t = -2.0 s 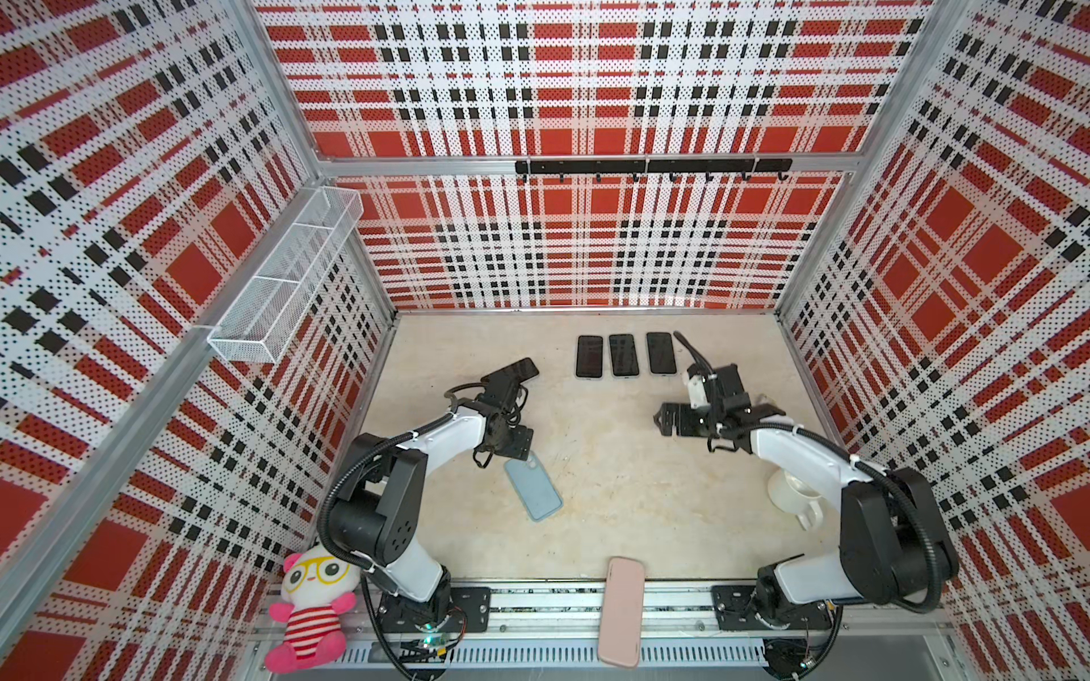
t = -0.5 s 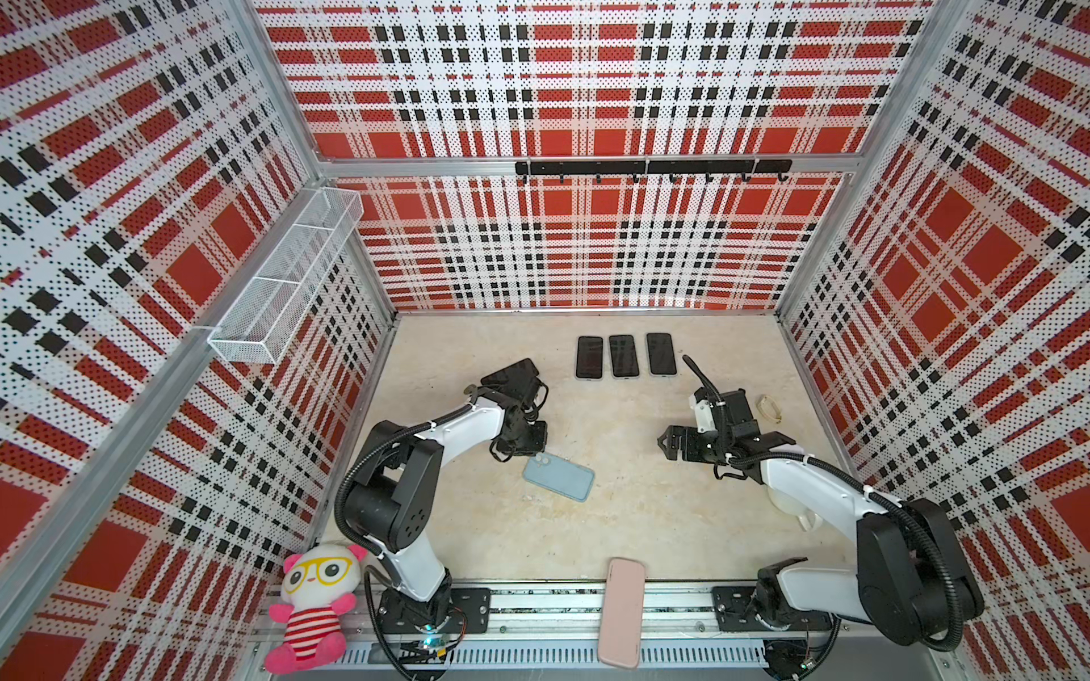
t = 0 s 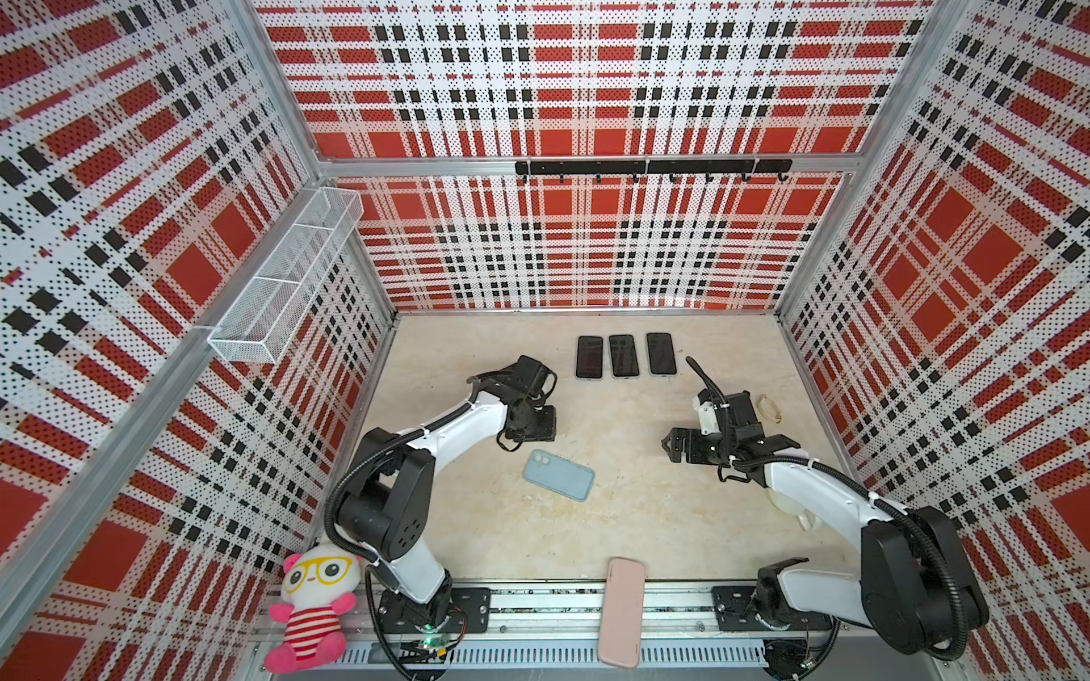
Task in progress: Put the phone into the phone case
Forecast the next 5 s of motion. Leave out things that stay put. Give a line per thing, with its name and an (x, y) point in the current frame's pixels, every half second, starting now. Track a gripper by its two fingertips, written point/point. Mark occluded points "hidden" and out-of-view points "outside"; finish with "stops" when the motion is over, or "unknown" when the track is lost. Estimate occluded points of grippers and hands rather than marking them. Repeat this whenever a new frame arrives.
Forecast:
light blue phone case: (559, 475) (560, 476) (581, 464) (599, 443) (602, 433) stops
left gripper: (552, 439)/(555, 412) (543, 460)/(547, 435) (556, 463)/(560, 442) (573, 449)/(577, 431) (580, 439)/(583, 422) (584, 413)/(589, 392) (563, 387)/(571, 363) (539, 384)/(549, 361) (534, 386)/(548, 367) (513, 380)/(529, 363) (518, 386)/(534, 370)

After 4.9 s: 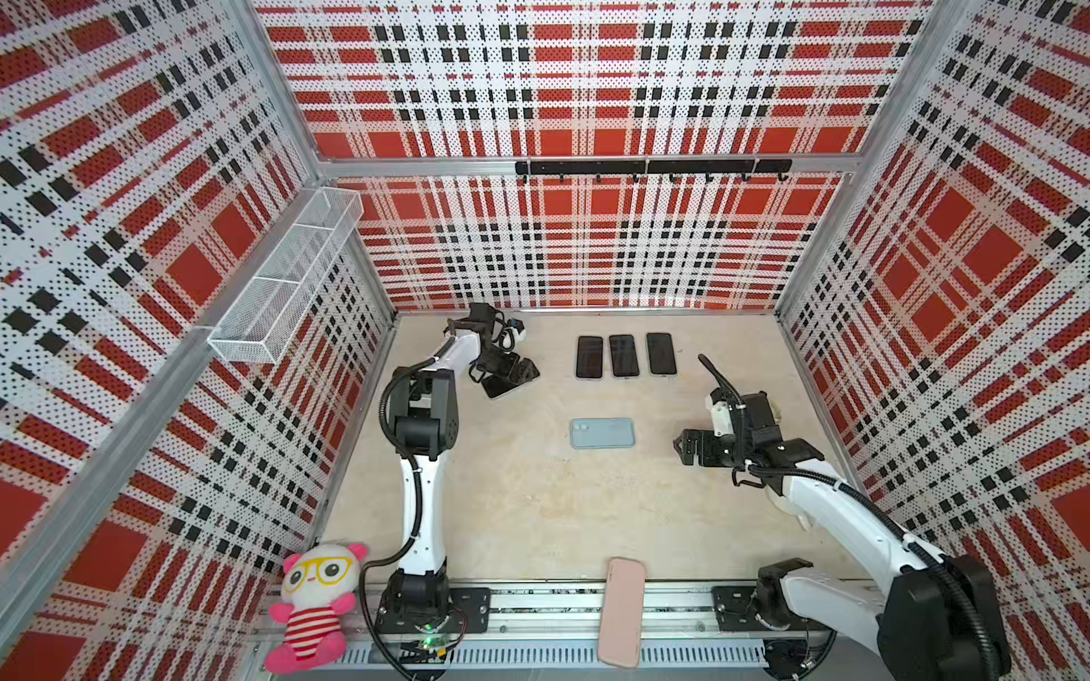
black phone: (511, 378) (523, 400) (526, 405) (523, 421) (521, 436) (518, 451) (526, 444) (534, 437) (540, 431) (580, 417) (635, 397)
left gripper: (514, 381)/(531, 366) (533, 407)/(543, 385) (547, 412)/(555, 390) (542, 423)/(548, 400) (538, 434)/(540, 409) (533, 444)/(533, 419) (531, 443)/(534, 415) (529, 442)/(534, 412) (527, 442)/(536, 406) (537, 420)/(541, 385) (551, 386)/(547, 359)
right gripper: (685, 465)/(673, 441) (685, 465)/(673, 441) (685, 465)/(674, 441) (661, 470)/(647, 446) (638, 476)/(620, 451) (615, 482)/(593, 456) (595, 477)/(577, 451) (575, 472)/(562, 445) (559, 468)/(550, 441) (599, 451)/(591, 427) (653, 428)/(646, 407)

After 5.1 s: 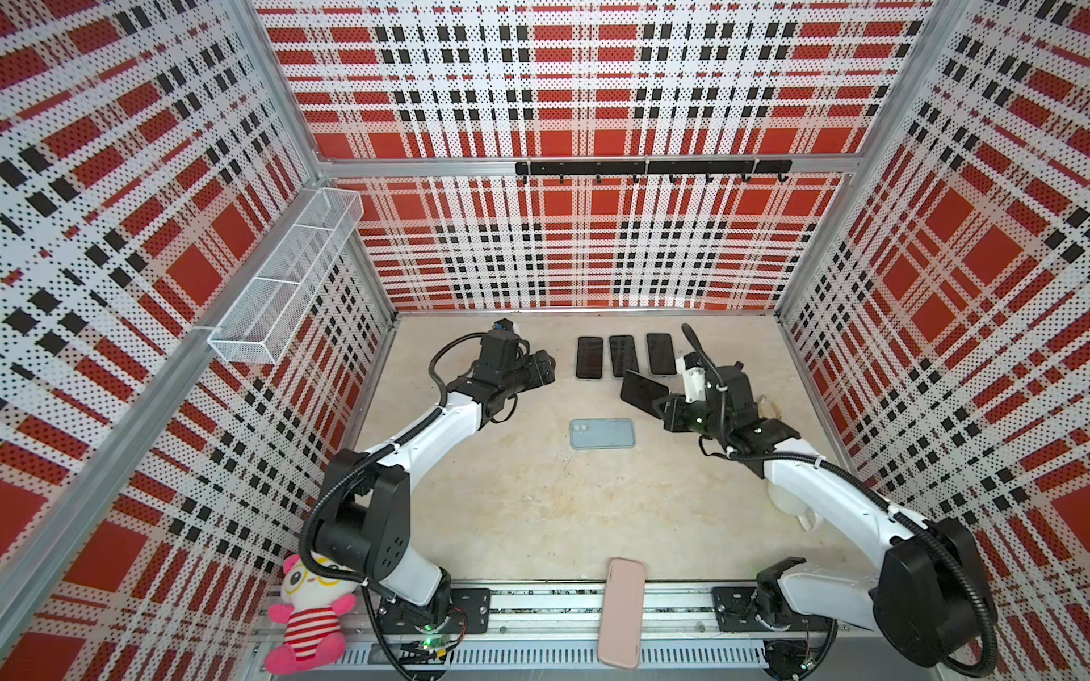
black phone: (645, 393) (671, 409) (645, 421) (635, 422) (620, 424) (607, 425) stops
left gripper: (554, 380)/(548, 354) (567, 407)/(571, 381) (574, 427)/(579, 412) (579, 436)/(586, 426) stops
right gripper: (664, 424)/(657, 403) (688, 419)/(681, 409) (673, 424)/(664, 414) (664, 426)/(656, 415) (651, 427)/(642, 417) (639, 427)/(632, 416) (634, 428)/(626, 416) (637, 423)/(629, 410) (637, 425)/(632, 413) (644, 426)/(634, 415) (651, 431)/(640, 422)

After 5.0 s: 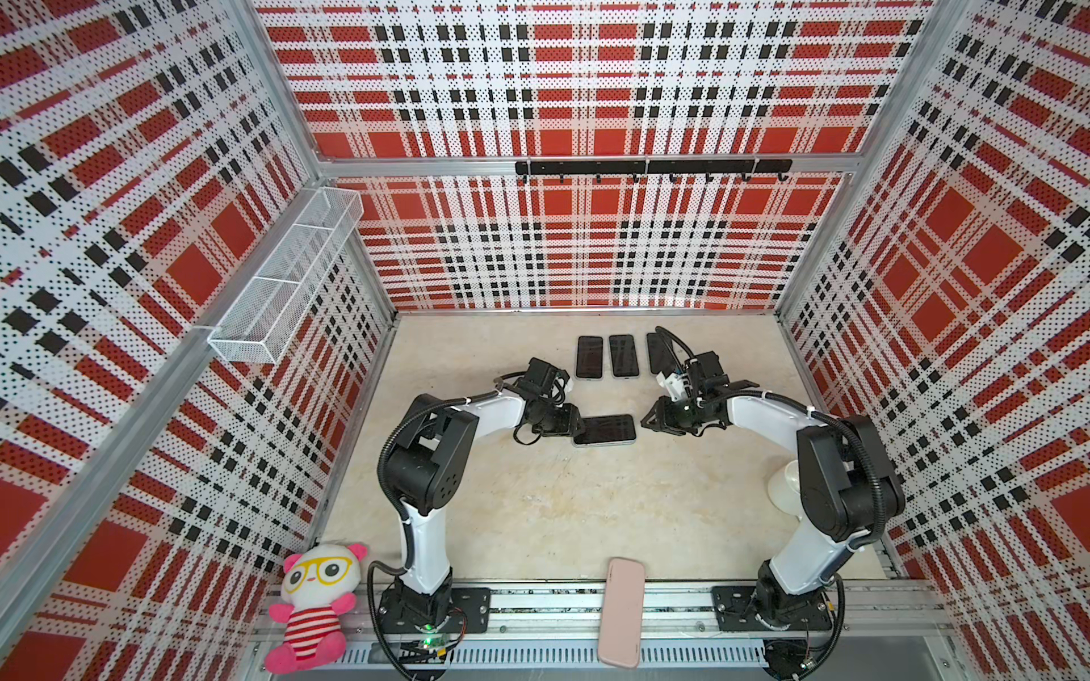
right gripper: (651, 431)/(640, 422) (645, 441)/(637, 434) (644, 440)/(636, 430) (643, 438)/(635, 427) (641, 438)/(635, 423) (636, 437)/(631, 419) stops

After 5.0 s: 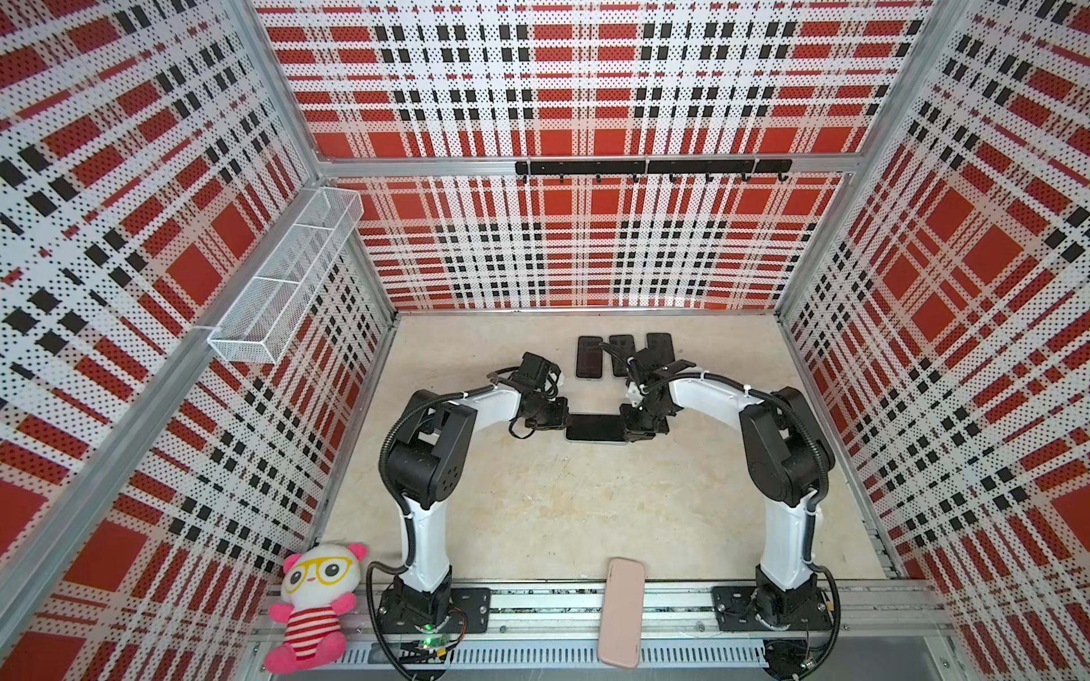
light blue phone case: (596, 429) (596, 429) (596, 429) (596, 429) (596, 429) (596, 429) (596, 429) (596, 429) (594, 429) (593, 434) (561, 447)
black phone: (596, 427) (596, 427) (596, 427) (596, 427) (596, 427) (596, 427) (596, 427) (596, 427) (594, 429) (593, 434) (561, 447)
left gripper: (565, 427)/(569, 412) (565, 427)/(569, 412) (565, 427)/(569, 412) (565, 427)/(569, 412) (565, 427)/(569, 412) (562, 427)/(566, 410) (556, 419)/(562, 402) (564, 443)/(568, 424) stops
right gripper: (628, 439)/(620, 421) (627, 439)/(618, 421) (627, 415)/(620, 395) (625, 420)/(617, 401) (625, 422)/(618, 405) (623, 425)/(617, 408) (622, 413)/(617, 394) (625, 421)/(619, 404) (620, 410)/(617, 392) (615, 426)/(610, 409) (602, 440)/(600, 428)

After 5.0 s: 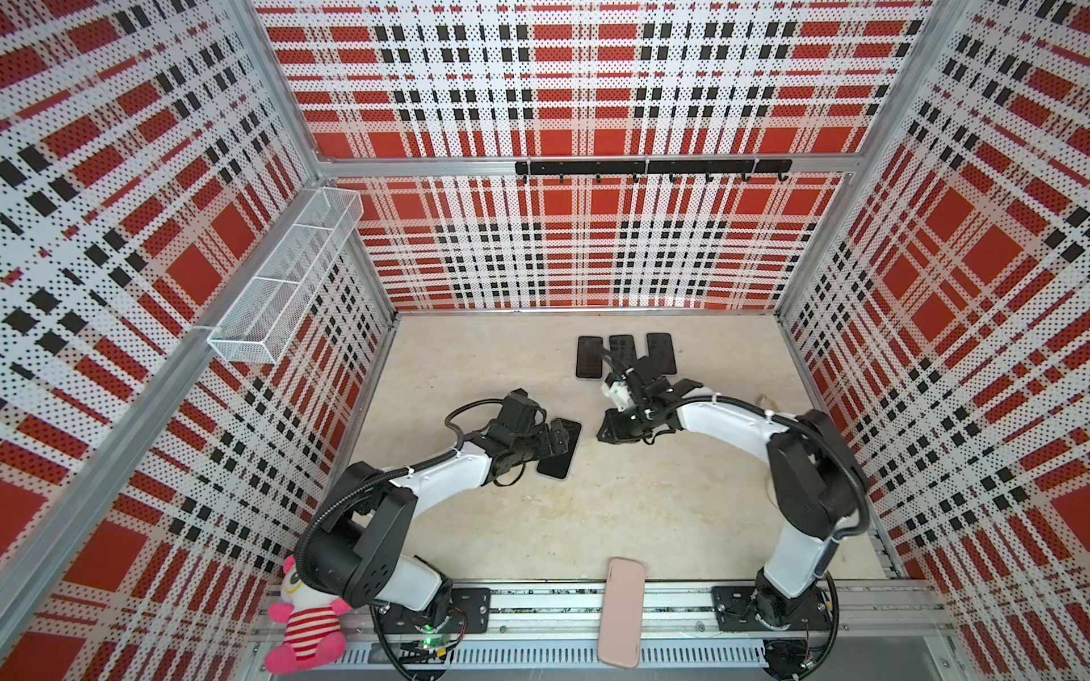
light blue phone case: (559, 448) (559, 448) (560, 449) (559, 427) (550, 366) stops
black phone: (559, 448) (559, 448) (560, 449) (559, 427) (550, 366) stops
left gripper: (564, 451)/(565, 429) (577, 461)/(581, 429) (577, 472)/(582, 444) (572, 444)/(577, 421) (562, 383)/(564, 361) (569, 371)/(571, 347) (528, 381)/(523, 353) (491, 400)/(478, 371) (472, 416)/(452, 385) (468, 428)/(447, 395) (467, 424)/(445, 390)
right gripper: (601, 441)/(599, 429) (634, 441)/(623, 429) (645, 438)/(635, 422) (668, 431)/(659, 414) (678, 438)/(669, 421) (678, 438)/(668, 421) (692, 434)/(690, 410) (700, 433)/(703, 405) (703, 429)/(710, 398) (710, 425)/(720, 391) (709, 423)/(719, 389)

